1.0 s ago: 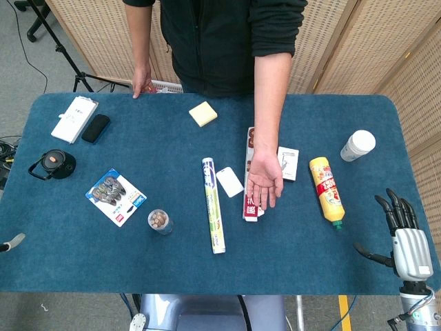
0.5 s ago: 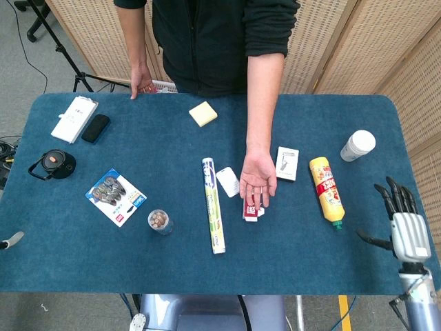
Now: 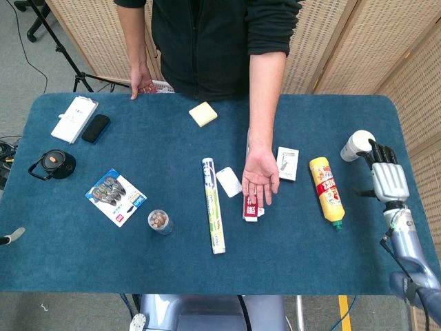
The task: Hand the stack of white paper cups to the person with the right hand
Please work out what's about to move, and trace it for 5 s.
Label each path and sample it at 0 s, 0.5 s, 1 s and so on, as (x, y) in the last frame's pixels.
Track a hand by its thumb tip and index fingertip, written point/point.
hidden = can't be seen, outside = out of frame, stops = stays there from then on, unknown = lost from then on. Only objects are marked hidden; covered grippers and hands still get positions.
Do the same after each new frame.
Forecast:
stack of white paper cups: (358, 146) (357, 146) (357, 146) (357, 146) (359, 151) (383, 145) (401, 142) (357, 150) (297, 164) (270, 182) (270, 185)
right robot hand: (354, 190)/(357, 153) (355, 180)/(358, 147) (353, 175)/(358, 143) (351, 174)/(358, 145) (355, 161)/(360, 148) (379, 156)/(386, 146) (397, 155)/(408, 146) (355, 167)/(367, 155) (300, 181)/(307, 169) (275, 200)/(273, 185) (285, 207)/(274, 179)
left robot hand: (24, 228)/(0, 188) (26, 224)/(0, 183) (29, 223)/(0, 181) (30, 223)/(0, 179) (30, 224)/(0, 179) (32, 225)/(9, 175) (29, 225)/(0, 181) (28, 227)/(0, 184) stops
human hand on the right: (275, 192)/(269, 204) (279, 192)/(272, 203) (281, 191)/(275, 203) (282, 192)/(276, 205) (283, 192)/(277, 204) (283, 191)/(277, 204) (284, 190)/(279, 203) (286, 190)/(280, 203) (285, 191)/(280, 203) (283, 192)/(276, 203) (280, 191)/(274, 201)

